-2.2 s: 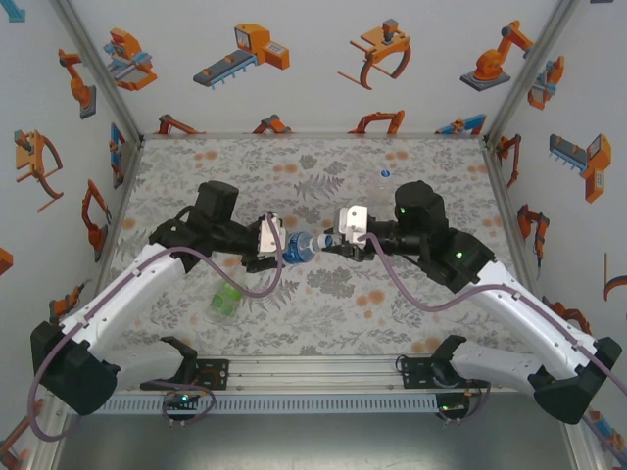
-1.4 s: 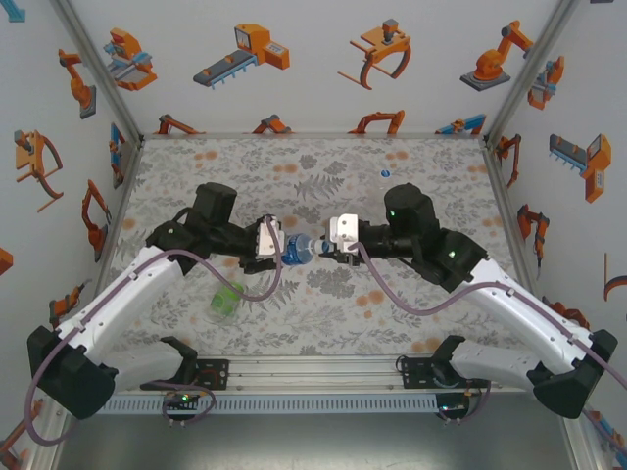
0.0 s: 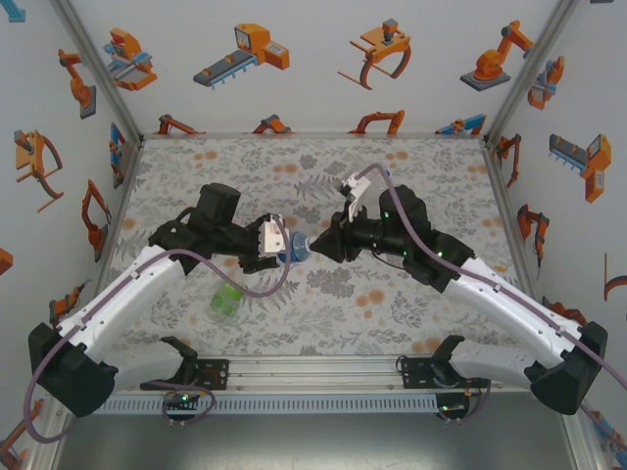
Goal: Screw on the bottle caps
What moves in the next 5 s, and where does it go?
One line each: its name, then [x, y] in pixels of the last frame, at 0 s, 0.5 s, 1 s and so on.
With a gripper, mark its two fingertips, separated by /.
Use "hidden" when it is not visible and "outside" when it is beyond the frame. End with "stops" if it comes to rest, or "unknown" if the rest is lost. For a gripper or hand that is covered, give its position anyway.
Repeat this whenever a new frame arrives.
clear bottle with blue label: [290, 248] [293, 244] [297, 241] [299, 244] [302, 255] [302, 256] [301, 255] [295, 252] [299, 252] stops
blue and white bottle cap: [315, 244] [317, 237] [320, 231] [324, 236] [326, 253] [327, 255] [326, 253] [319, 247] [323, 245] [327, 246] [328, 249]
robot's left gripper: [290, 239]/[290, 261] [289, 234]/[291, 255] [297, 230]/[299, 252] [300, 237]/[300, 258] [301, 249]/[298, 270] [301, 250]/[299, 272] [300, 248]/[298, 270] [295, 244]/[294, 266] [299, 243]/[298, 264] stops
robot's right gripper: [310, 229]/[317, 222] [320, 215]/[328, 220] [314, 205]/[333, 214] [318, 213]/[335, 195] [323, 266]/[324, 236] [319, 263]/[319, 241] [316, 255]/[318, 242] [318, 230]/[326, 231] [317, 223]/[332, 230] [328, 231]/[343, 214] [324, 258]/[326, 235]

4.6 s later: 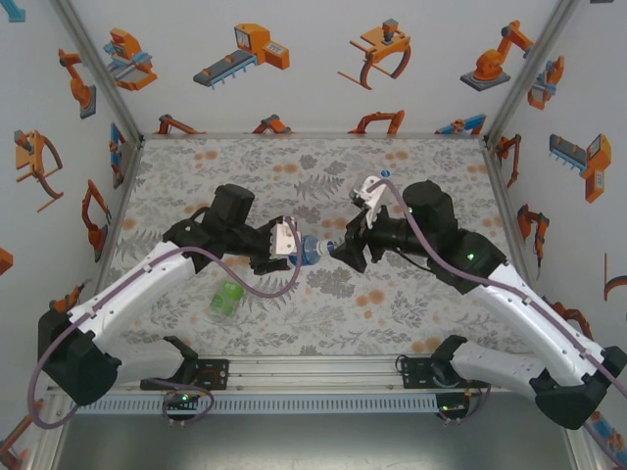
robot's right gripper: [327, 238]/[340, 216] [322, 257]/[324, 235] [318, 254]/[319, 238] [316, 232]/[322, 225] [320, 222]/[327, 227] [321, 217]/[334, 207] [326, 261]/[327, 234] [323, 260]/[322, 241] [319, 249]/[322, 237] [328, 226]/[335, 230] [328, 219]/[339, 226]

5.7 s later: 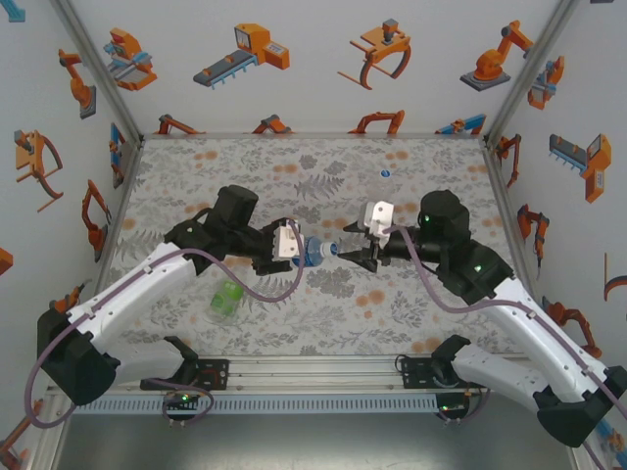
robot's right gripper: [334, 247]/[339, 225] [330, 259]/[330, 236] [327, 263]/[326, 244] [327, 264]/[326, 246] [326, 265]/[325, 247] [322, 247]/[326, 236] [327, 227]/[334, 232] [330, 221]/[344, 212] [330, 264]/[331, 238] [327, 261]/[327, 241] [325, 256]/[326, 241]

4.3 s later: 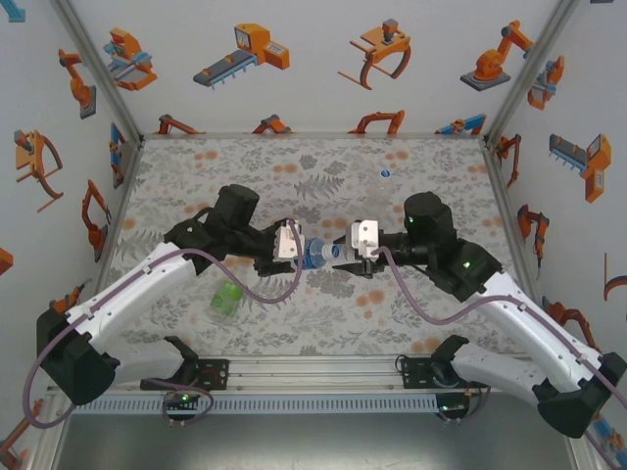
clear bottle with blue label: [308, 254] [308, 254] [305, 255] [307, 252] [311, 248] [310, 253] [310, 257] [310, 257] [310, 253] [313, 247] [312, 241]
blue and white bottle cap: [333, 252] [332, 252] [330, 252] [332, 249] [336, 245] [335, 251] [336, 256] [335, 256] [334, 250] [337, 240] [334, 236]
robot's left gripper: [307, 245]/[305, 267] [307, 247]/[304, 269] [305, 248]/[303, 269] [307, 244]/[305, 265] [311, 239]/[309, 261] [311, 245]/[308, 267] [311, 249]/[308, 271] [310, 249]/[307, 271] [309, 243]/[307, 265] [312, 238]/[311, 259] [310, 232]/[310, 254]
robot's right gripper: [328, 264]/[328, 242] [326, 258]/[327, 243] [327, 239]/[333, 233] [337, 229]/[344, 235] [333, 235]/[344, 221] [332, 265]/[332, 239] [330, 264]/[329, 243] [329, 261]/[329, 246] [335, 231]/[342, 228] [345, 223]/[352, 229] [341, 220]/[349, 228]

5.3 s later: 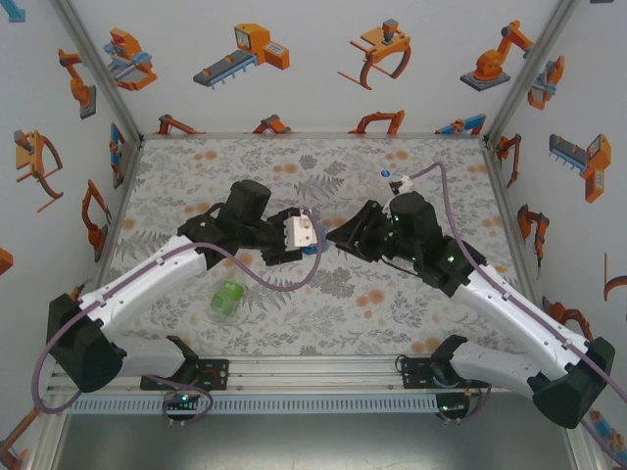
clear bottle with blue label: [312, 240] [313, 242] [321, 237] [332, 214] [344, 200] [356, 190] stops
blue and white bottle cap: [332, 235] [332, 235] [334, 229] [339, 201] [348, 185] [358, 173] [358, 173] [359, 172] hidden hidden hidden
robot's left gripper: [310, 232]/[311, 253] [311, 233]/[311, 255] [308, 222]/[310, 262] [268, 200]/[290, 229] [248, 215]/[277, 226] [240, 216]/[271, 221] [232, 227]/[264, 227] [222, 265]/[256, 264] [219, 287]/[249, 284] [220, 290]/[244, 287] [224, 290]/[242, 288]
robot's right gripper: [339, 220]/[347, 227] [339, 219]/[346, 226] [339, 216]/[348, 222] [334, 186]/[345, 186] [345, 170]/[356, 168] [350, 167]/[361, 165] [348, 160]/[363, 157] [349, 155]/[365, 154] [349, 167]/[365, 167] [346, 174]/[361, 175] [328, 179]/[342, 180]

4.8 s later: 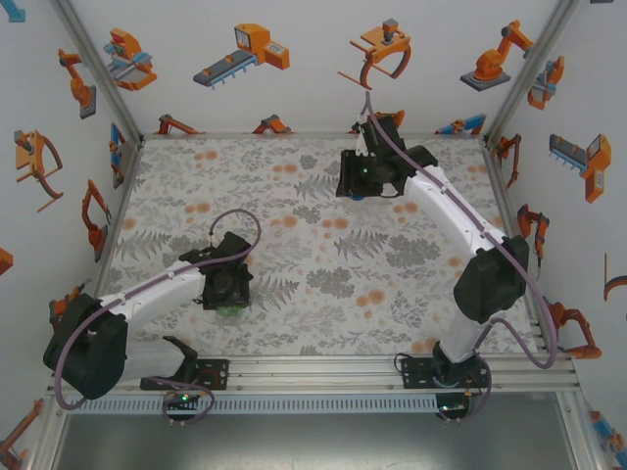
clear bottle with green label: [230, 300] [229, 294] [211, 262] [211, 261] [217, 255] [234, 239] [251, 223] stops
robot's left gripper: [223, 291]/[243, 288] [222, 284]/[240, 282] [204, 253]/[223, 249] [200, 253]/[219, 251] [201, 253]/[220, 251] [231, 231]/[248, 235] [251, 212]/[265, 221] [251, 215]/[266, 224] stops
robot's right gripper: [338, 177]/[353, 178] [307, 197]/[320, 195] [276, 218]/[290, 213] [263, 220]/[277, 214] [267, 219]/[276, 215] [298, 234]/[308, 230] [332, 270]/[343, 267] [332, 270]/[346, 267] [331, 268]/[344, 266] [331, 271]/[343, 269] [332, 273]/[344, 271]

